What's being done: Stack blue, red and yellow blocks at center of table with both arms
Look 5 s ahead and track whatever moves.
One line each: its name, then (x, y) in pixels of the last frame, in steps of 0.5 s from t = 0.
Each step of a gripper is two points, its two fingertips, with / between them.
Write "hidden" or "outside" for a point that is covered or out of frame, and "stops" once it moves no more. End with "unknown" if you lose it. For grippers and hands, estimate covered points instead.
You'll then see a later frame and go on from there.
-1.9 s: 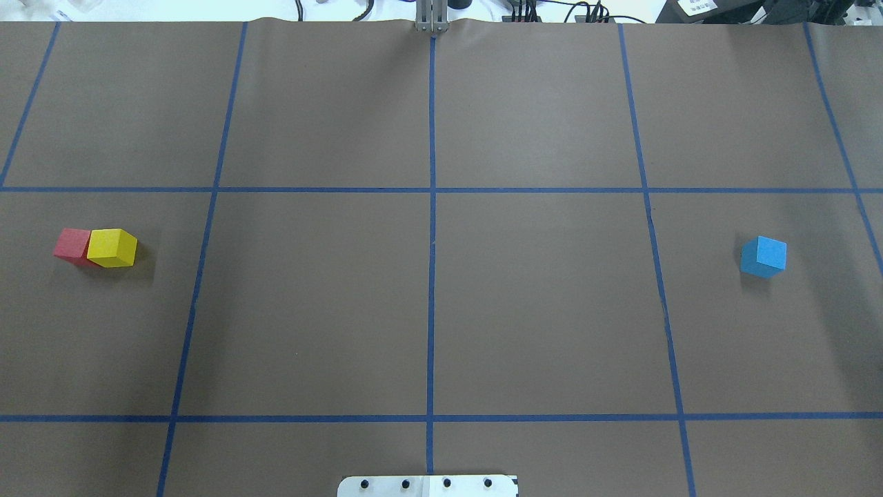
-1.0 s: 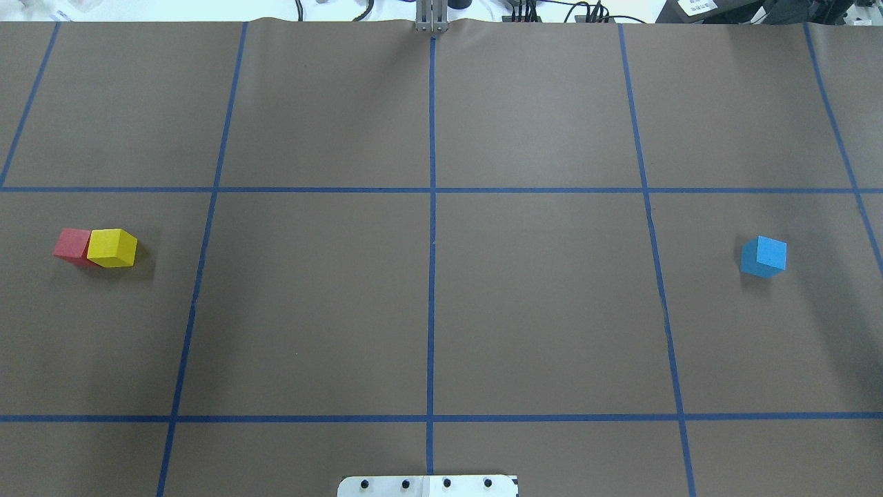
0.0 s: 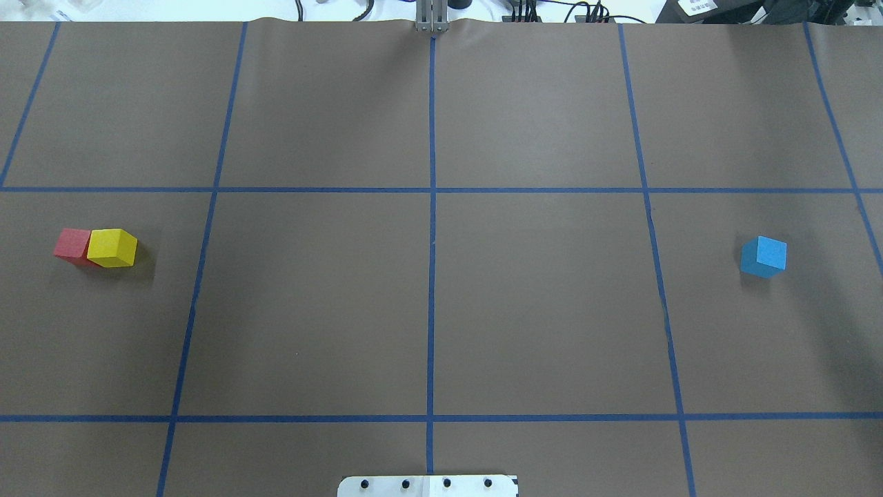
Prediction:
blue block: (763, 257) (763, 257) (763, 257) (763, 257) (764, 257) (764, 257) (661, 234) (559, 211) (493, 206) (457, 217) (433, 224)
robot's right gripper: outside (877, 176)/outside (801, 212)/(858, 214) (759, 244)/(813, 253) (749, 252)/(800, 260) (750, 258)/(781, 263) (698, 235)/(726, 238) (564, 207)/(592, 207) (449, 205)/(476, 205) (420, 222)/(447, 223) (409, 222)/(455, 224)

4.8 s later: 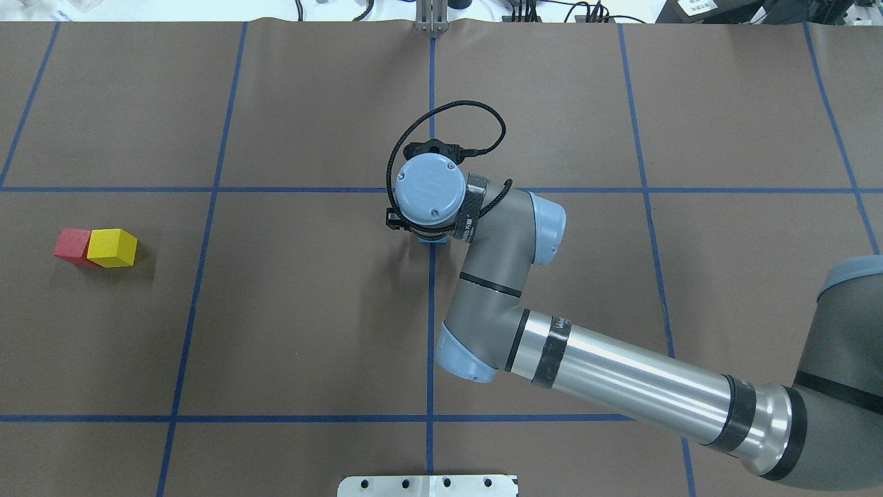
robot's left gripper: outside outside outside outside/(22, 171) (55, 187)/(102, 201) (84, 190)/(119, 223) (94, 191)/(103, 240) (110, 210)/(110, 259) (124, 216)/(122, 264) (121, 221)/(119, 269) (118, 222)/(112, 269)
robot's right gripper: (416, 225)/(451, 226) (413, 193)/(464, 196) (504, 99)/(557, 101) (654, 73)/(706, 65) (729, 81)/(778, 67) (737, 82)/(786, 68) (744, 88)/(793, 74) (752, 89)/(802, 76) stops

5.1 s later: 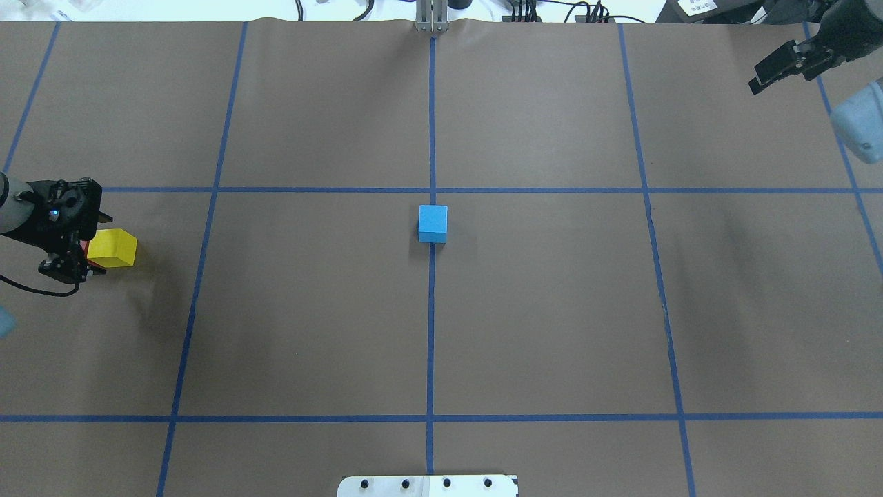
red block: (76, 247) (76, 247) (79, 241) (82, 235) (49, 198) (67, 151) (114, 121) (263, 163) (363, 184) (417, 195) (425, 202)
robot's left gripper: (114, 219)/(107, 267) (89, 208)/(79, 255) (81, 212)/(71, 257) (87, 222)/(81, 249) (33, 178)/(32, 207) (5, 123)/(21, 146) (91, 120)/(121, 127) (252, 169)/(285, 168) (367, 197)/(401, 194) (402, 201)/(435, 197) (410, 203)/(442, 199)
robot's right gripper: (754, 88)/(804, 75) (752, 86)/(802, 73) (752, 85)/(802, 72) (753, 86)/(802, 73) (753, 86)/(803, 74) (754, 88)/(804, 76) (755, 89)/(805, 77) (755, 89)/(805, 77) (759, 92)/(810, 80) (818, 106)/(871, 98) (879, 157)/outside

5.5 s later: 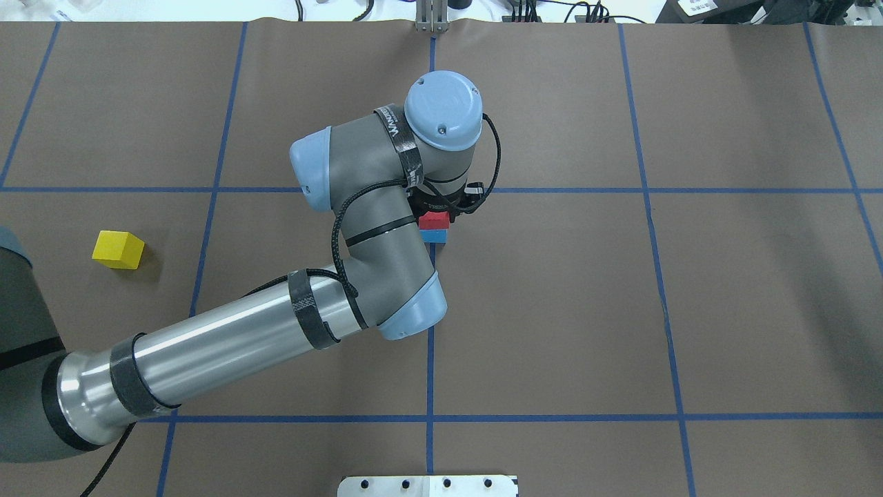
robot's left gripper: (419, 217)/(450, 215) (420, 218)/(451, 217) (419, 218)/(449, 217) (406, 213)/(459, 213) (343, 186)/(396, 194) (209, 190)/(262, 207) (115, 228)/(165, 249) (82, 254)/(134, 265) (103, 245)/(154, 253) (91, 232)/(141, 243) (92, 231)/(141, 241)

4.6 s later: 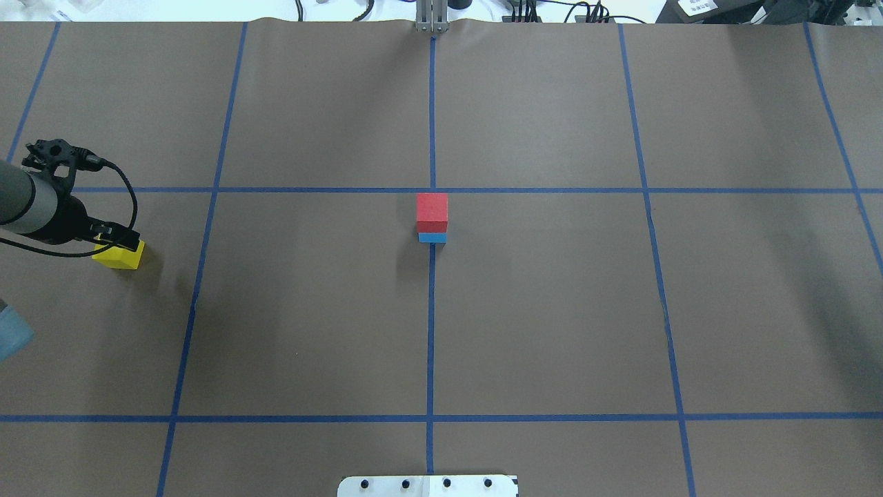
yellow block: (119, 250) (119, 250) (118, 245) (148, 224) (250, 196) (352, 188) (416, 185) (431, 188) (432, 196) stops
robot's left gripper: (91, 232)/(140, 242) (92, 231)/(141, 241) (108, 233)/(138, 240) (140, 212)/(170, 218) (235, 180)/(269, 183) (358, 179)/(392, 179) (407, 174)/(439, 174) (417, 182)/(449, 183) (418, 187)/(449, 188) stops

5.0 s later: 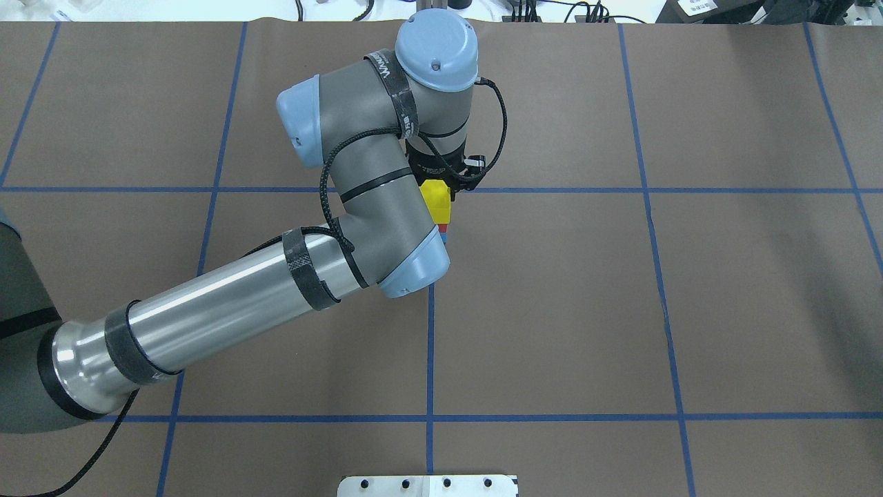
robot's left gripper: (420, 193)/(451, 194) (420, 193)/(451, 194) (419, 193)/(450, 194) (412, 190)/(456, 192) (389, 170)/(446, 174) (209, 135)/(264, 152) outside/(33, 147) outside outside stops

